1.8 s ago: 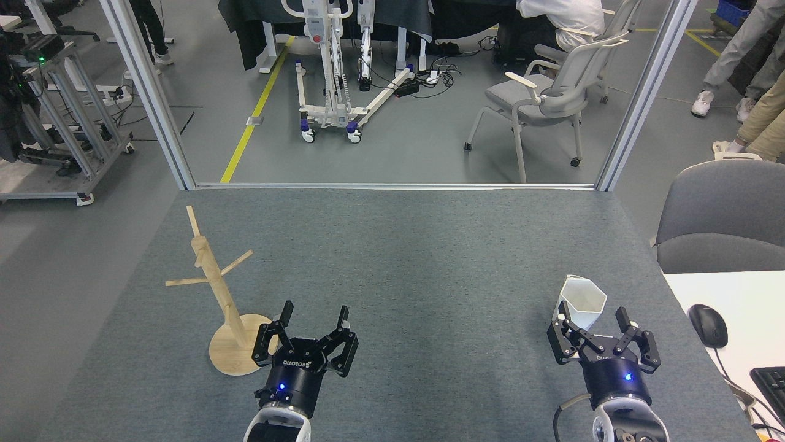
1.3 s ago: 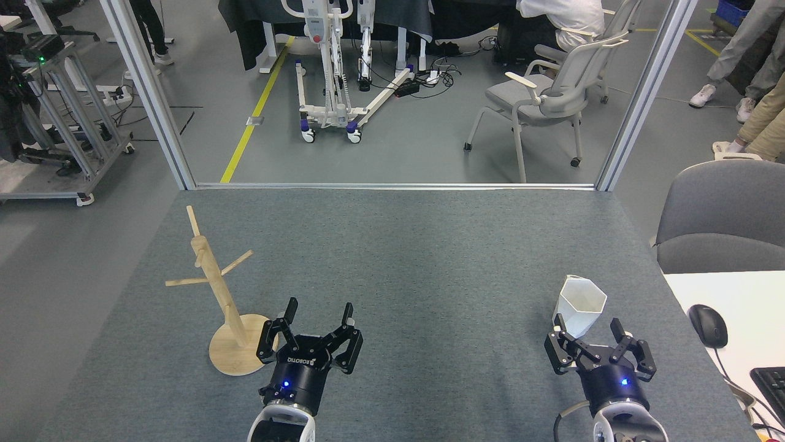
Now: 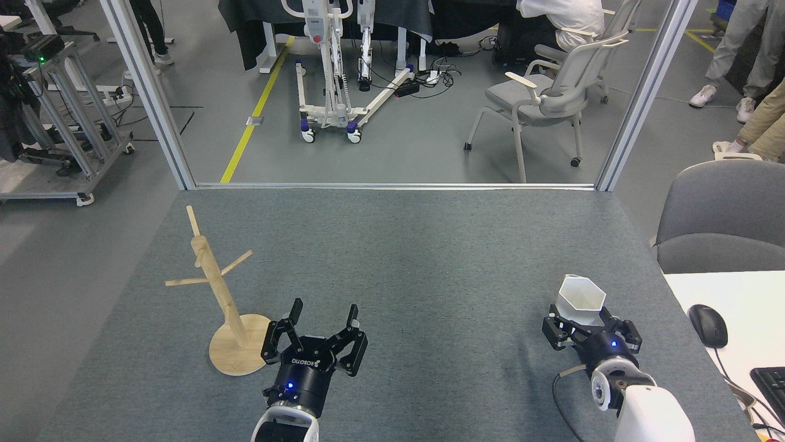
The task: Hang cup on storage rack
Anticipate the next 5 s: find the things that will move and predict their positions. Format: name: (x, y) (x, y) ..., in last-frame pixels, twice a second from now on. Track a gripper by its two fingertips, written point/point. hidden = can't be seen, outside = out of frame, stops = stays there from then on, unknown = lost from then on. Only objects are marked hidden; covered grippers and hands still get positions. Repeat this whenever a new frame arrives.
white hexagonal cup: (578, 306) (577, 304) (579, 304) (579, 303) (578, 303) (577, 303) (577, 302) (568, 294) (549, 279) (529, 273) (508, 256)
robot's left gripper: (304, 298)/(354, 304) (308, 298)/(359, 304) (310, 298)/(360, 305) (311, 299)/(362, 305) (311, 300)/(361, 305) (310, 300)/(361, 305) (311, 300)/(361, 306) (311, 300)/(361, 306) (317, 296)/(367, 304) (344, 303)/(394, 318) (391, 354)/(439, 375)
robot's right gripper: (602, 313)/(556, 312) (601, 307)/(556, 305) (609, 310)/(564, 306) (606, 307)/(562, 303) (604, 308)/(560, 303) (606, 303)/(561, 298) (589, 297)/(570, 295) (581, 287)/(576, 287) (552, 278)/(548, 279) (536, 279)/(535, 279) (509, 242)/(509, 242)

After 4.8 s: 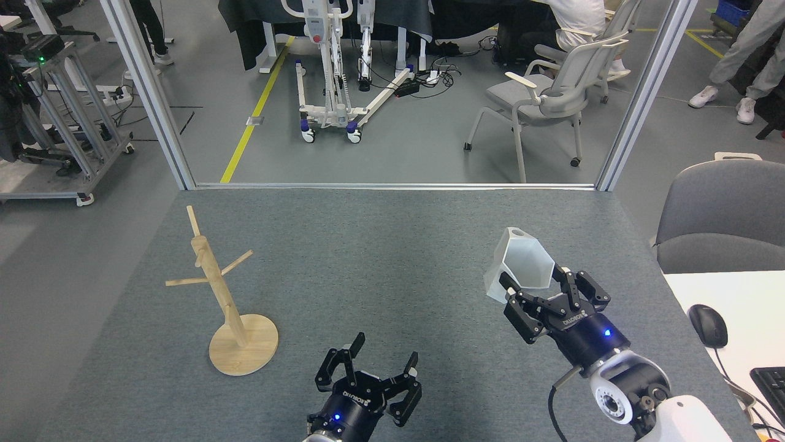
white hexagonal cup: (519, 265) (495, 246) (467, 232) (435, 239) (422, 238) (417, 239) (411, 240) (410, 240) (411, 239) (415, 236) (420, 236)
robot's left gripper: (369, 336)/(417, 353) (391, 358)/(440, 376) (382, 354)/(435, 365) (396, 323)/(446, 334) (389, 300)/(439, 306) (385, 275)/(434, 278) (384, 261)/(430, 263) (392, 253)/(423, 255) (406, 254)/(414, 255) (420, 247)/(426, 248) (429, 247)/(435, 248)
robot's right gripper: (523, 263)/(523, 263) (498, 239)/(498, 239) (471, 230)/(471, 230) (436, 237)/(436, 237) (427, 235)/(427, 235) (420, 237)/(420, 237) (415, 240)/(415, 240) (411, 241)/(411, 241) (439, 245)/(389, 252) (441, 236)/(390, 243) (444, 219)/(391, 226)

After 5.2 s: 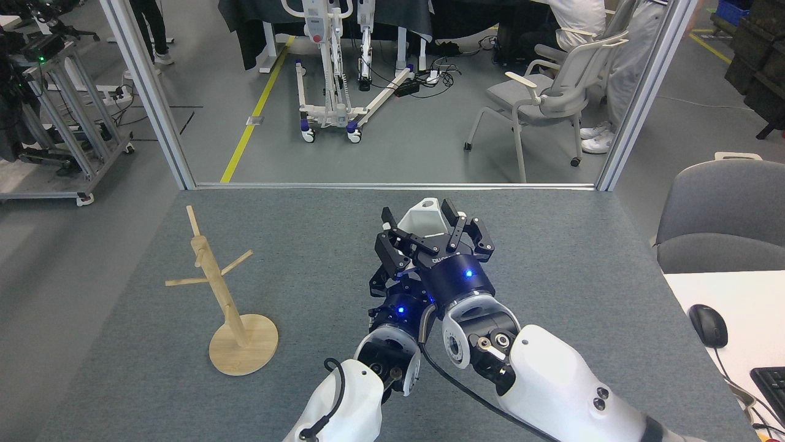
white hexagonal cup: (422, 236) (424, 243) (421, 252) (413, 256) (369, 246) (311, 243) (259, 238) (213, 239) (167, 251) (130, 271) (120, 291)
robot's left gripper: (435, 250)/(439, 251) (437, 256)/(441, 256) (431, 264)/(434, 265) (423, 261)/(424, 261) (390, 239)/(391, 240) (328, 235)/(330, 236) (277, 223)/(279, 223) (226, 222)/(228, 222) (168, 234)/(171, 234) (123, 251)/(126, 250) (126, 282)/(129, 281)
robot's right gripper: (446, 206)/(392, 213) (481, 161)/(424, 164) (597, 198)/(544, 191) (633, 280)/(580, 274) (631, 309)/(579, 303) (628, 299)/(574, 295) (625, 319)/(570, 316) (619, 322)/(563, 318) (612, 320)/(557, 317) stops

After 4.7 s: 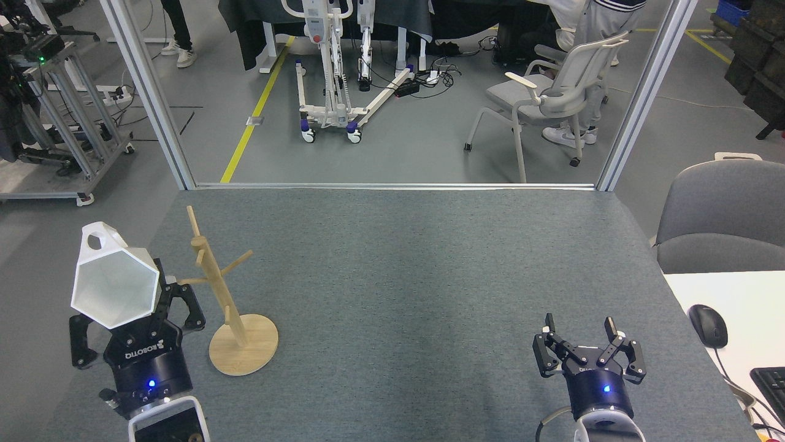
white hexagonal cup: (118, 280) (123, 299) (129, 308) (142, 311) (161, 310) (180, 309) (192, 309) (197, 311) stops
robot's left gripper: (120, 263)/(123, 263) (125, 289)/(128, 288) (128, 302)/(131, 302) (141, 306)/(143, 306) (164, 309)/(166, 309) (175, 309)/(178, 310) (160, 304)/(220, 305) (166, 315)/(224, 316) (182, 349)/(237, 350) (277, 368)/(327, 382) (334, 314)/(387, 322)
robot's right gripper: (609, 322)/(554, 319) (609, 324)/(555, 321) (608, 322)/(554, 320) (593, 317)/(539, 314) (584, 314)/(530, 312) (585, 314)/(530, 312) (585, 314)/(531, 313) (586, 314)/(531, 312) (586, 314)/(531, 312) (586, 313)/(531, 311) (592, 311)/(537, 308)

